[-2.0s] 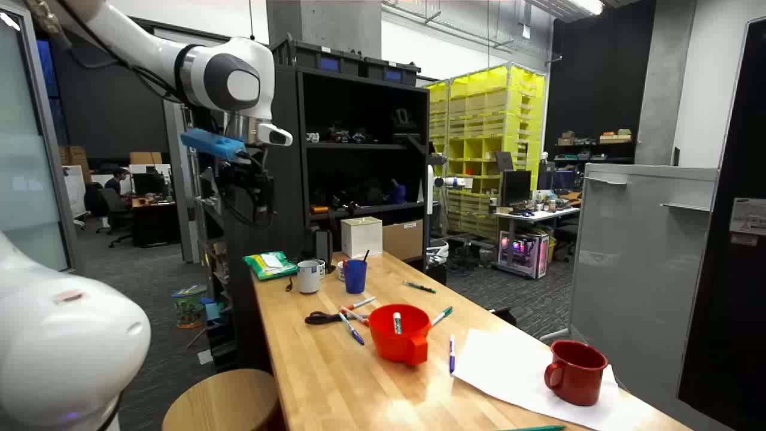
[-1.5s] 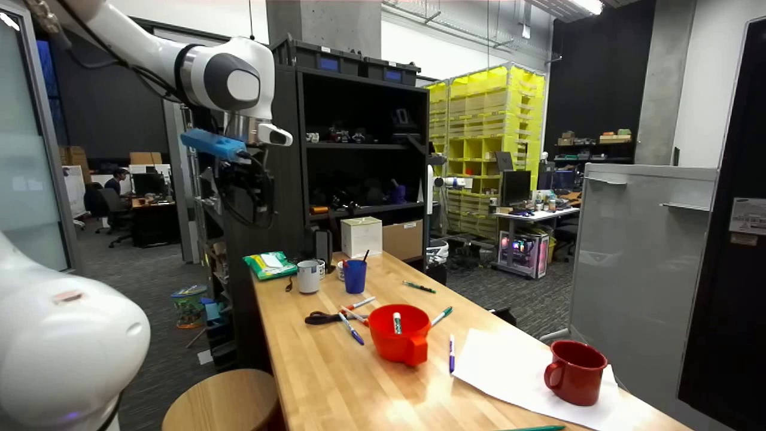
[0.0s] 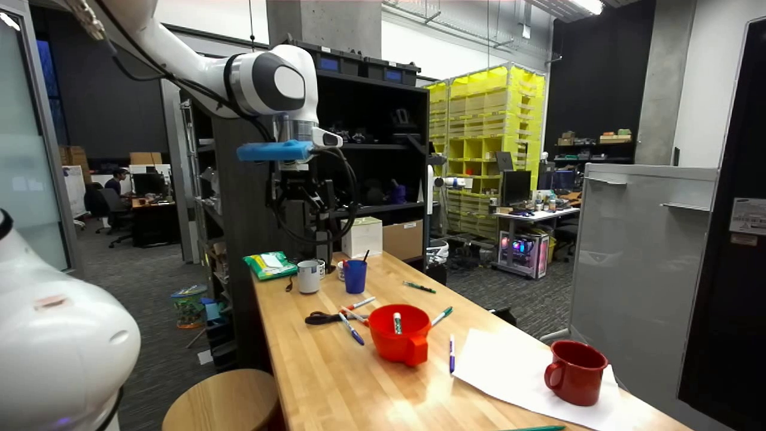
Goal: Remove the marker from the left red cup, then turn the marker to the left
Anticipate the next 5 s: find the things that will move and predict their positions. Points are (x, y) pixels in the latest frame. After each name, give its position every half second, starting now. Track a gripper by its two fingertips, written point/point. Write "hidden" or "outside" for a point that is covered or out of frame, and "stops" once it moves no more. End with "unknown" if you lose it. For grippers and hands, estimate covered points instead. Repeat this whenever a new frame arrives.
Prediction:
gripper: (321, 232)/(285, 230) (353, 244)/(315, 240) (379, 260)/(341, 255) (379, 261)/(341, 256) (386, 287)/(349, 284) (404, 306)/(367, 303) (412, 313)/(376, 309) (411, 323)/(375, 317) (410, 330)/(374, 324) (408, 330)/(373, 324) (397, 339)/(380, 336)

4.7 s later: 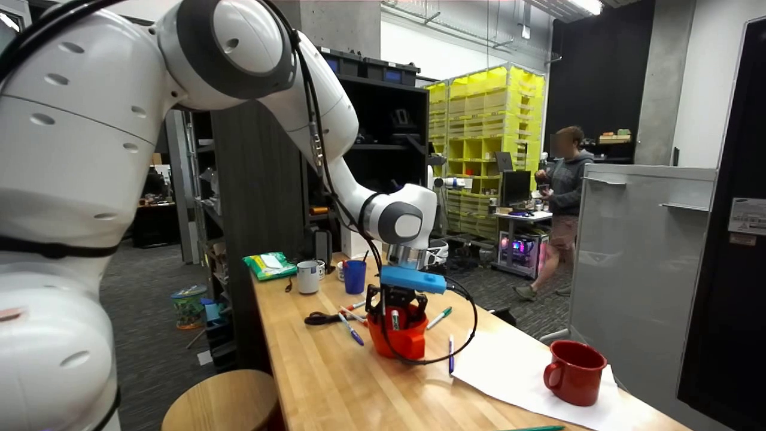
white and green marker: (396, 327) (395, 327) (399, 314) (403, 293) (404, 300) (404, 315) (403, 331) (401, 362) hidden hidden hidden
gripper: (403, 334)/(374, 329) (394, 339)/(386, 338) (399, 328)/(392, 327) (406, 299)/(399, 299) (406, 289)/(398, 288) (412, 299)/(403, 296) (408, 336)/(400, 331) (402, 372)/(395, 365) (398, 418)/(393, 409) outside/(395, 430) outside/(393, 420)

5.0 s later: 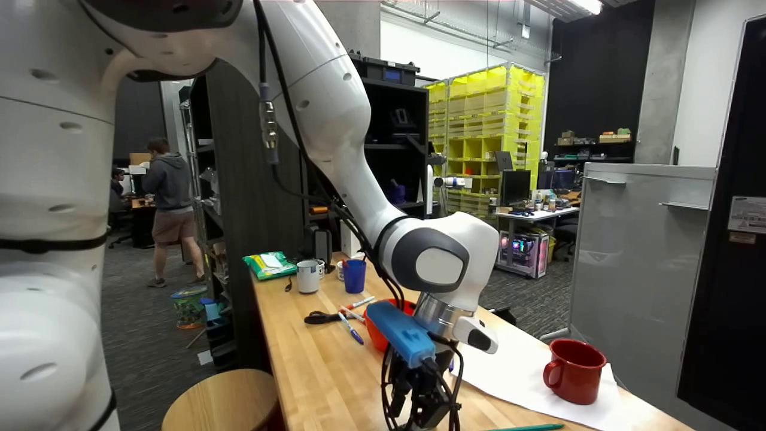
gripper: outside/(393, 420) (429, 429)/(397, 394) (449, 376)/(411, 355) (449, 337)/(411, 323) (444, 307)/(407, 298) (430, 304)/(397, 292) (411, 344)/(383, 321) (399, 421)/(384, 375) outside/(386, 383) outside/(385, 399) outside

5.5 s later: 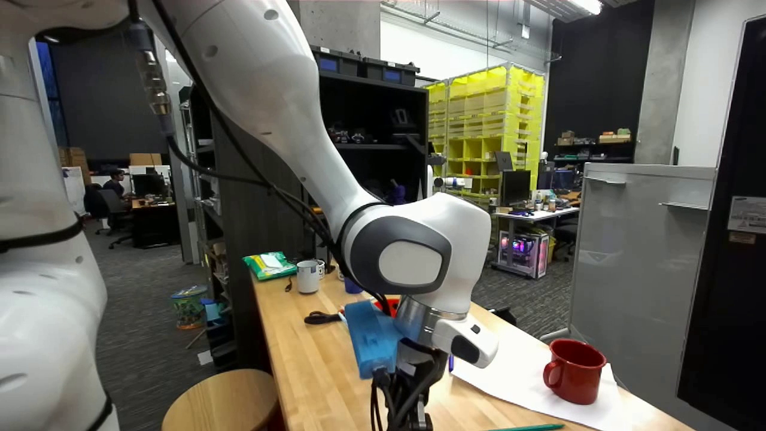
gripper: outside outside outside outside outside outside outside outside outside (442, 367)/(441, 366) (396, 298)/(383, 290)

